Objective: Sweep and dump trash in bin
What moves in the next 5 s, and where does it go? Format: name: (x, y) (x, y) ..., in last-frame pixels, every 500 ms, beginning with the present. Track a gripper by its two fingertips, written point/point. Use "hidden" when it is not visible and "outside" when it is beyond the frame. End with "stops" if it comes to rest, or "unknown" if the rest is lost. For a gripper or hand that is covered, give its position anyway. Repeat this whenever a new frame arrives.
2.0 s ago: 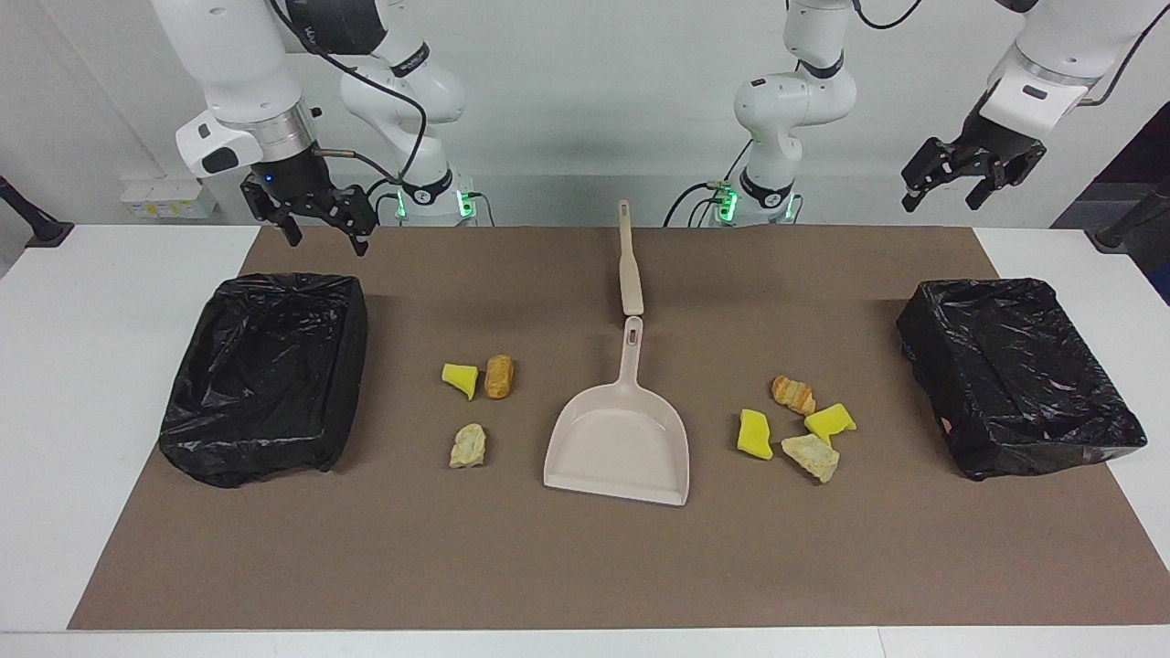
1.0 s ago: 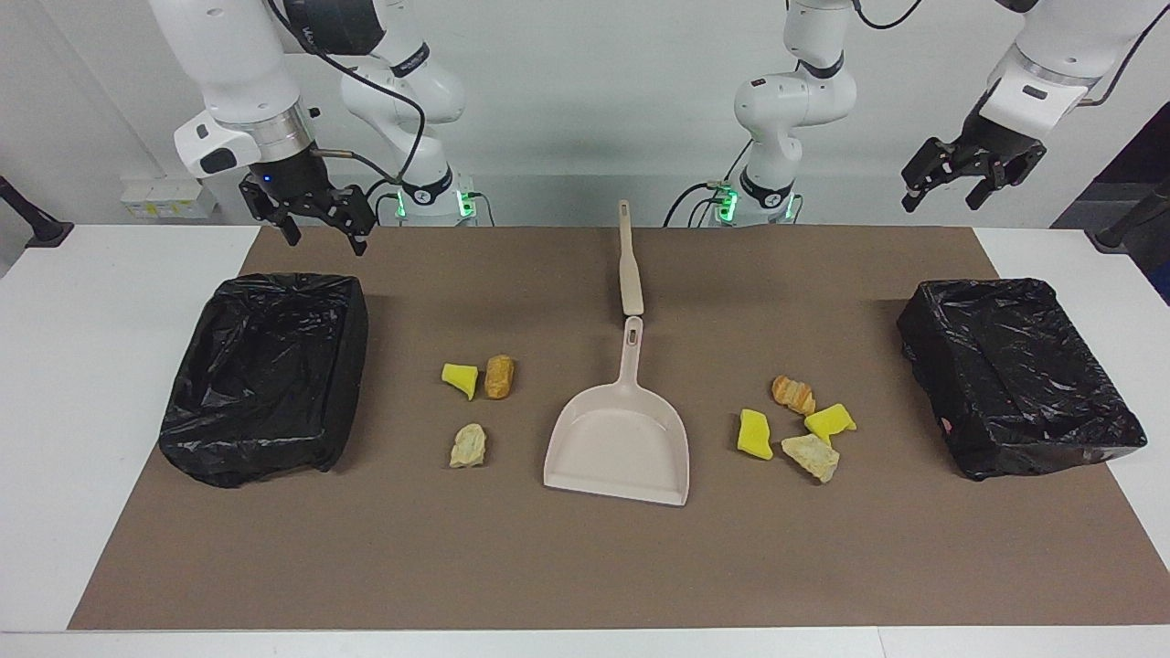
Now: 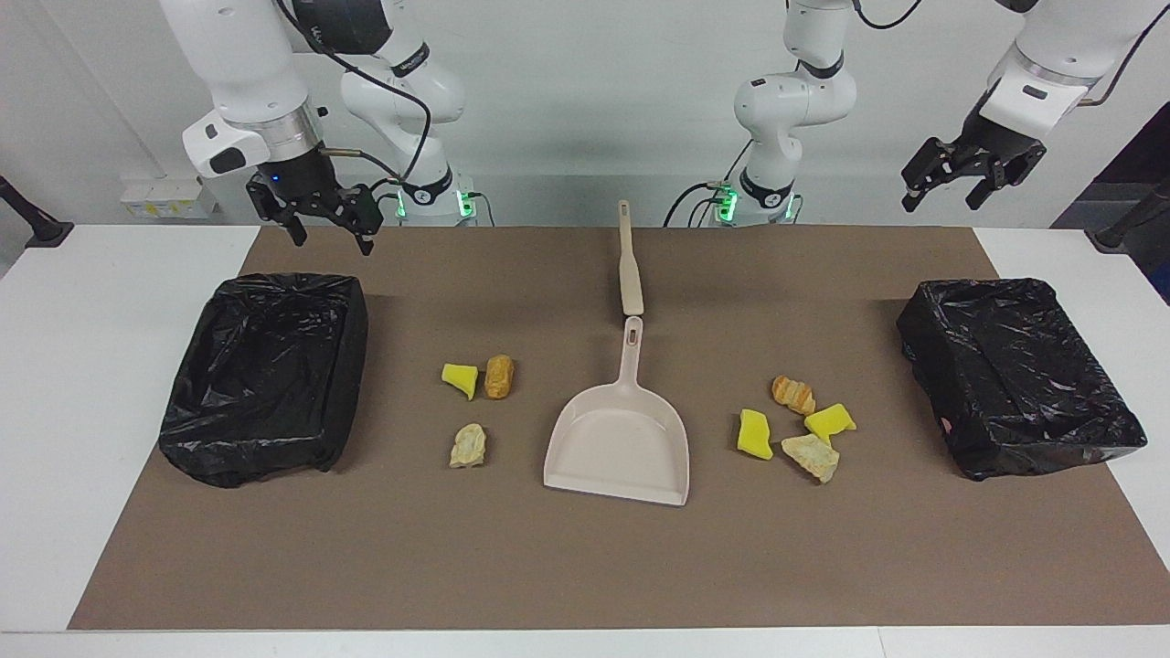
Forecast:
robot's left gripper: (912, 206)/(971, 204) (912, 206)/(971, 204) (912, 206)/(971, 204) (911, 206)/(971, 204) (908, 206)/(967, 204) (907, 208)/(967, 206) (901, 214)/(961, 211) (857, 232)/(915, 232) (788, 234)/(843, 235) (673, 235)/(723, 234) (618, 239)/(662, 239)
robot's right gripper: (305, 242)/(366, 251) (376, 263)/(437, 270) (497, 309)/(554, 321) (575, 343)/(627, 359) (608, 350)/(655, 367) (612, 356)/(650, 371) (617, 365)/(635, 371) (604, 368)/(622, 371) (576, 381)/(594, 377) (567, 386)/(580, 375) (528, 418)/(533, 402)

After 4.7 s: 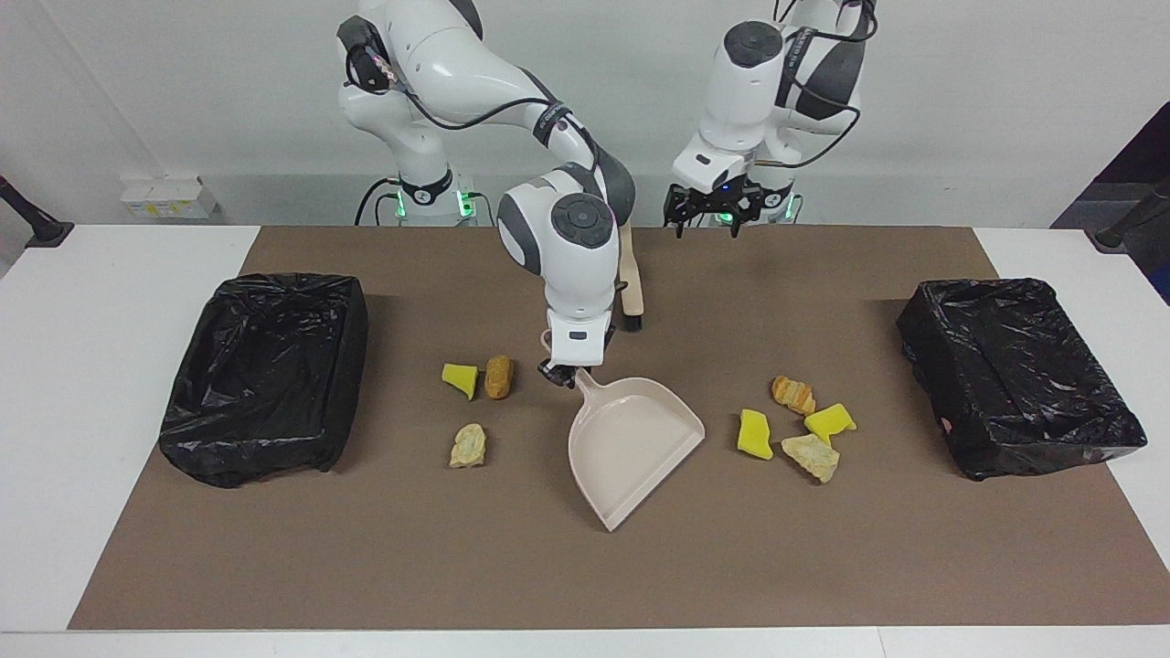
beige dustpan: (627, 437) (589, 431) (601, 422) (606, 423) (622, 425) (631, 421) (638, 411) stops
beige hand brush: (629, 269) (629, 269) (629, 269) (632, 270) (650, 275) (715, 286) (875, 326) (858, 401) (811, 407) (730, 392) (703, 372)
yellow sponge piece: (753, 433) (753, 433) (753, 433) (753, 433) (753, 433) (753, 433) (753, 433) (753, 433) (748, 433) (685, 425) (656, 419)
yellow sponge piece: (830, 422) (830, 422) (830, 422) (830, 422) (830, 422) (830, 422) (830, 422) (824, 425) (788, 445) (715, 429) (675, 414)
long striped bread piece: (810, 457) (810, 457) (810, 457) (810, 457) (810, 457) (810, 457) (810, 457) (809, 458) (790, 480) (753, 492) (753, 492)
robot's left gripper: (640, 233)/(688, 233) (616, 243)/(660, 243) (605, 240)/(647, 240) (622, 245)/(633, 245) (646, 242)/(658, 242) (769, 245)/(782, 243) (868, 312)/(881, 311) (843, 362)/(856, 362) (792, 370)/(805, 371) (724, 357)/(737, 359) (703, 331)/(716, 334)
robot's right gripper: (553, 395)/(563, 381) (521, 421)/(524, 404) (535, 416)/(536, 399) (536, 420)/(538, 403) (555, 417)/(558, 401) (568, 412)/(570, 396) stops

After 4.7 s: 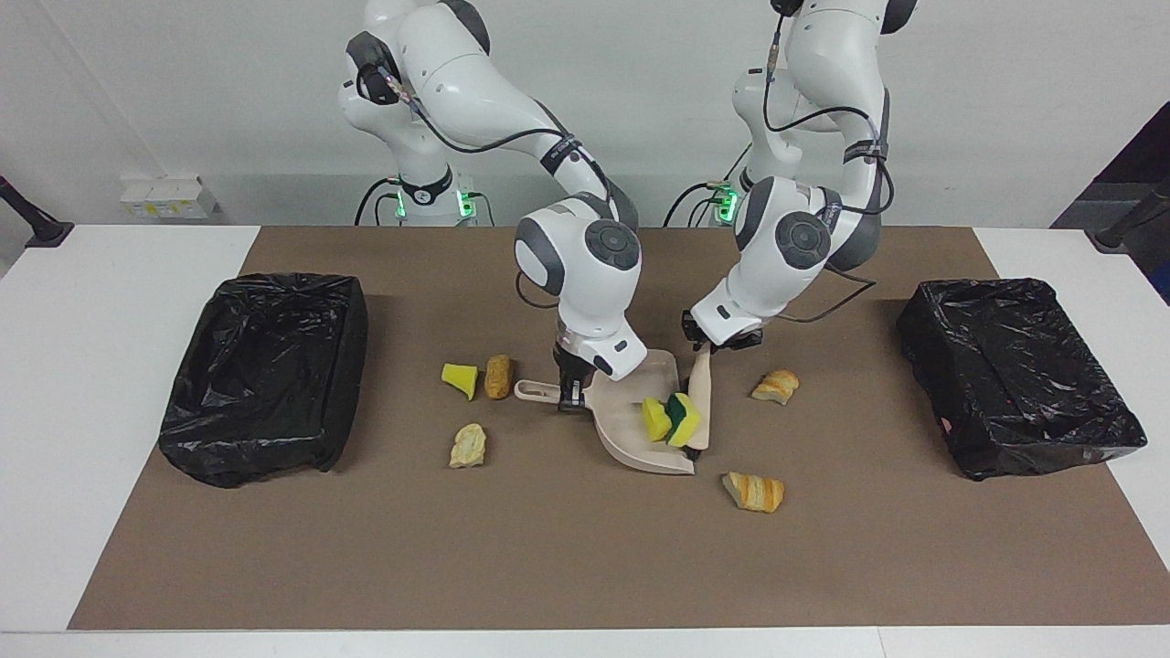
beige hand brush: (698, 382) (706, 366) (788, 409) (817, 442) (780, 437) (744, 401) (739, 365) (797, 329) (811, 330) (764, 347) (720, 367)
yellow sponge piece: (684, 419) (669, 411) (668, 411) (667, 411) (666, 412) (665, 413) (668, 412) (666, 413) (664, 413) stops
short striped croissant piece: (775, 386) (775, 386) (775, 386) (775, 386) (775, 386) (775, 386) (775, 386) (775, 386) (775, 386) (744, 402) (689, 425)
long striped bread piece: (753, 492) (753, 492) (753, 492) (753, 492) (735, 484) (715, 471) (719, 461) stops
robot's left gripper: (698, 348)/(711, 351) (708, 319)/(721, 322) (798, 352)/(813, 354) (824, 407)/(840, 411) (781, 398)/(795, 403) (749, 345)/(762, 350) (740, 303)/(754, 308) (802, 289)/(815, 285) (762, 312)/(772, 308) (706, 341)/(717, 338) (691, 325)/(704, 327)

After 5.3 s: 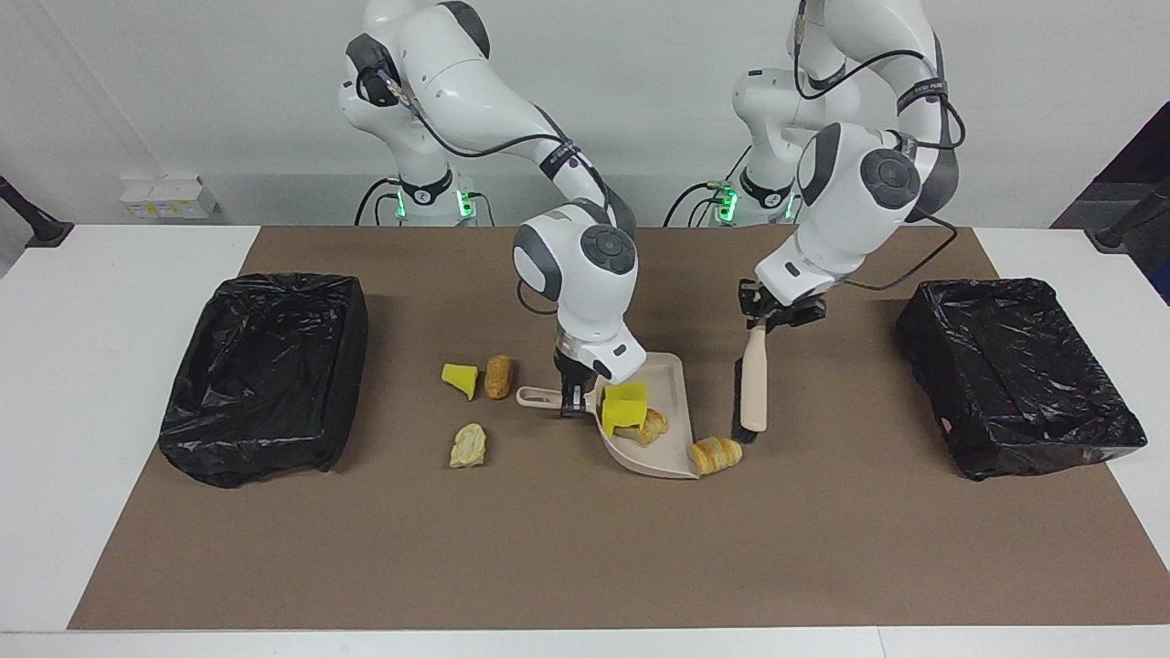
beige dustpan: (636, 413) (636, 413) (636, 413) (636, 413) (635, 413) (624, 417) (571, 416) (460, 385) (326, 344) (231, 324) (210, 337)
beige hand brush: (753, 367) (787, 434) (763, 433) (683, 377) (699, 366) (739, 333) (742, 297) (681, 293) (659, 299) (656, 300) (649, 295)
yellow sponge piece: (622, 415) (622, 415) (622, 415) (616, 410) (612, 391) (606, 391) (555, 386) (449, 353) (318, 312) (231, 296) (238, 314)
yellow sponge piece: (627, 402) (627, 402) (627, 402) (625, 400) (653, 430) (657, 456) (604, 456) (490, 427) (351, 386) (256, 368) (257, 386)
short striped croissant piece: (645, 428) (645, 428) (645, 428) (628, 424) (626, 414) (627, 418) (577, 414) (469, 381) (336, 342) (247, 325) (253, 341)
long striped bread piece: (715, 453) (715, 453) (715, 453) (646, 429) (623, 425) (604, 422) (550, 420) (436, 393) (299, 354) (211, 336) (218, 351)
robot's left gripper: (751, 326)/(765, 330) (792, 388)/(806, 391) (744, 372)/(758, 377) (692, 330)/(704, 334) (698, 326)/(711, 330) (744, 281)/(758, 284) (740, 251)/(754, 252) (661, 259)/(673, 259) (645, 264)/(657, 264) (642, 269)/(656, 269) (635, 272)/(677, 268)
robot's right gripper: (566, 415)/(566, 400) (566, 415)/(566, 400) (566, 415)/(566, 400) (566, 415)/(566, 400) (566, 415)/(566, 400) (559, 418)/(560, 402) (506, 417)/(508, 401) (374, 389)/(379, 372) (226, 341)/(235, 324) (120, 316)/(128, 299) (108, 315)/(116, 298)

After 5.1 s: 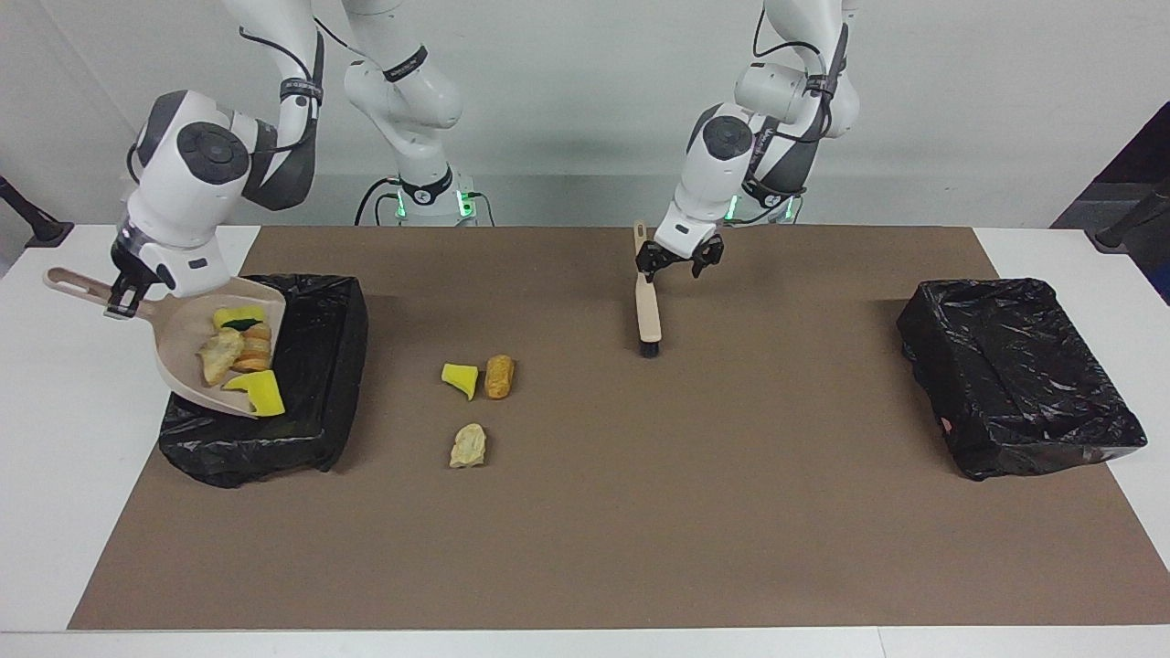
beige dustpan: (205, 340) (203, 336) (195, 319) (237, 339) (326, 395) (462, 472) (570, 487) (638, 472) (667, 461) stops
yellow sponge piece: (239, 318) (290, 320) (288, 327) stops
yellow sponge piece: (258, 391) (288, 393) (283, 393) hidden hidden (278, 393) stops
short striped croissant piece: (254, 345) (302, 353) (288, 354) hidden hidden (276, 353) stops
long striped bread piece: (219, 355) (314, 366) (316, 362) hidden hidden (316, 360) stops
robot's left gripper: (648, 280)/(691, 276) (737, 315)/(780, 310) (836, 312)/(885, 311) (898, 266)/(955, 264) (913, 240)/(972, 238) (912, 240)/(971, 238) (910, 241)/(969, 239) (910, 242)/(969, 240) (909, 241)/(968, 240) (909, 242)/(968, 240) (915, 264)/(974, 262)
robot's right gripper: (112, 315)/(120, 298) (127, 305)/(133, 287) (114, 278)/(121, 259) (144, 271)/(155, 255) (245, 340)/(262, 328) (411, 392)/(432, 387) (560, 409)/(580, 410) (632, 401)/(650, 401) (651, 394)/(668, 394) (633, 384)/(681, 384) (621, 303)/(676, 302)

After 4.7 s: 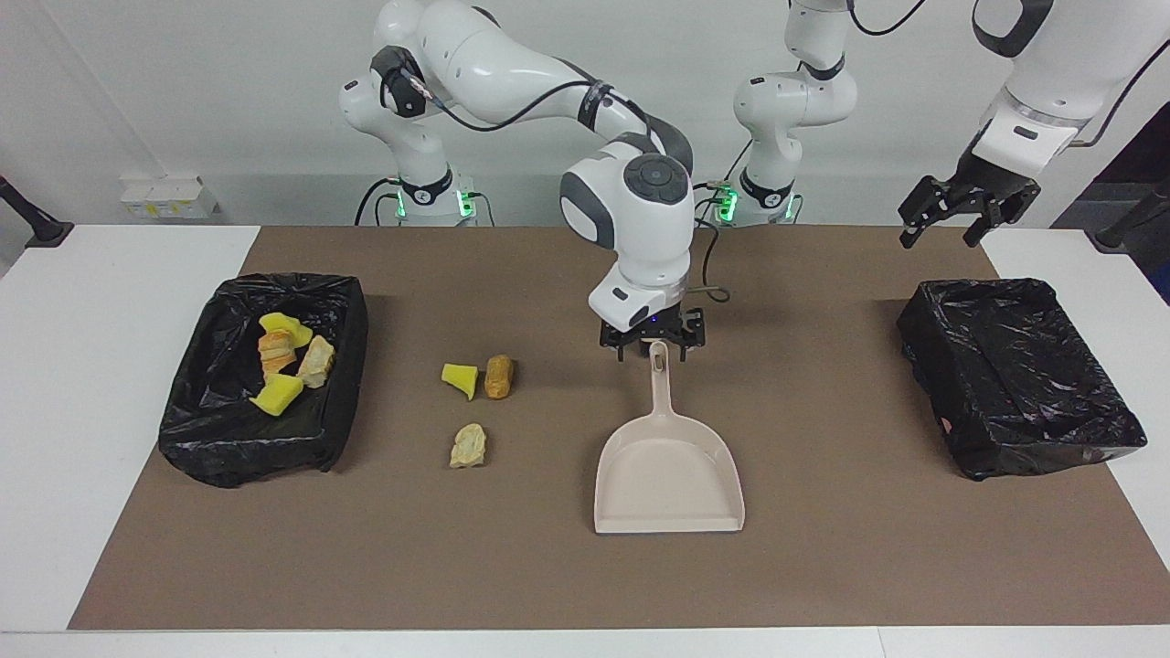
beige dustpan: (667, 464) (667, 464) (667, 464) (667, 464) (667, 464) (666, 466) (686, 472) (713, 445) (707, 392) (688, 367) (676, 361)
beige hand brush: hidden (647, 294) (647, 294) (646, 294) (643, 293) (615, 289) (549, 288) (475, 300) (429, 324) (422, 351) (445, 377)
robot's left gripper: (910, 243)/(969, 241) (914, 295)/(972, 291) (805, 355)/(862, 352) (673, 393)/(728, 394) (629, 380)/(679, 385) (641, 380)/(674, 383) (683, 395)/(701, 398) (774, 368)/(791, 378) (779, 331)/(790, 345) (752, 317)/(761, 330) (745, 315)/(753, 328)
robot's right gripper: (624, 359)/(680, 360) (622, 272)/(674, 271) (620, 239)/(664, 237) (623, 251)/(659, 248) (636, 255)/(647, 254) (624, 251)/(636, 252) (561, 237)/(573, 239) (499, 244)/(511, 249) (451, 272)/(463, 277) (441, 300)/(453, 305) (455, 325)/(468, 329)

